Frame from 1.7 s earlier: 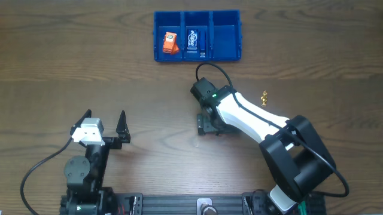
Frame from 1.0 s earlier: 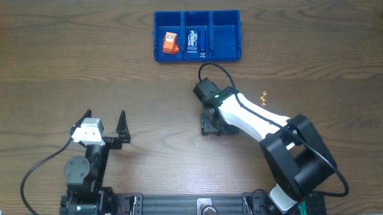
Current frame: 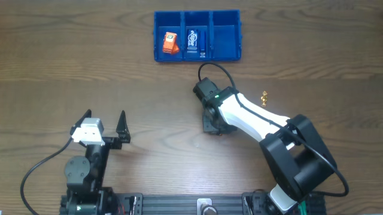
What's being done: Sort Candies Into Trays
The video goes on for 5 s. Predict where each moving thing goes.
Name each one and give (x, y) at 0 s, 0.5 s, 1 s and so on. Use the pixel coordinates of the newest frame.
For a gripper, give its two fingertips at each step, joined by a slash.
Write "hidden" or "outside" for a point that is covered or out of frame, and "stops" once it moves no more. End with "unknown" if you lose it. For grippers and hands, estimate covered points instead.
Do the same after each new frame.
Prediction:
gold-wrapped candy: (219, 128) hidden hidden hidden hidden (223, 44) stops
robot's right gripper: (215, 129)/(220, 128) (216, 118)/(220, 118) (230, 27)/(235, 28) (224, 26)/(228, 26) (217, 24)/(234, 25) (236, 41)/(258, 42) (228, 95)/(246, 95) (232, 96)/(249, 96) (232, 98)/(248, 99) (233, 99)/(246, 99) (236, 98)/(242, 98)

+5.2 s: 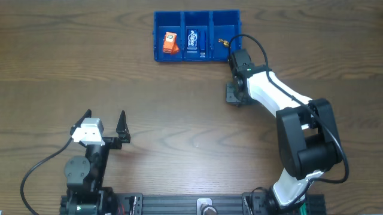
robot's right gripper: (237, 98)/(241, 98) (236, 69)/(241, 69) (227, 15)/(232, 15) (219, 23)/(235, 22) (226, 22)/(248, 20) (258, 70)/(284, 70) (256, 95)/(278, 98) (255, 98)/(275, 100) (256, 100)/(275, 103) (258, 98)/(273, 101) (261, 99)/(269, 100)

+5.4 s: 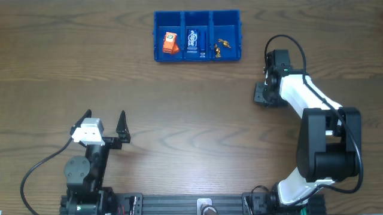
gold-wrapped candy: hidden hidden (242, 13) hidden hidden hidden (216, 32) stops
robot's right gripper: (263, 99)/(267, 99) (251, 79)/(255, 79) (233, 6)/(237, 6) (225, 15)/(229, 15) (212, 17)/(240, 16) (238, 19)/(270, 19) (285, 51)/(321, 57) (270, 94)/(304, 96) (262, 101)/(294, 100) (270, 105)/(302, 106) (267, 108)/(299, 109)

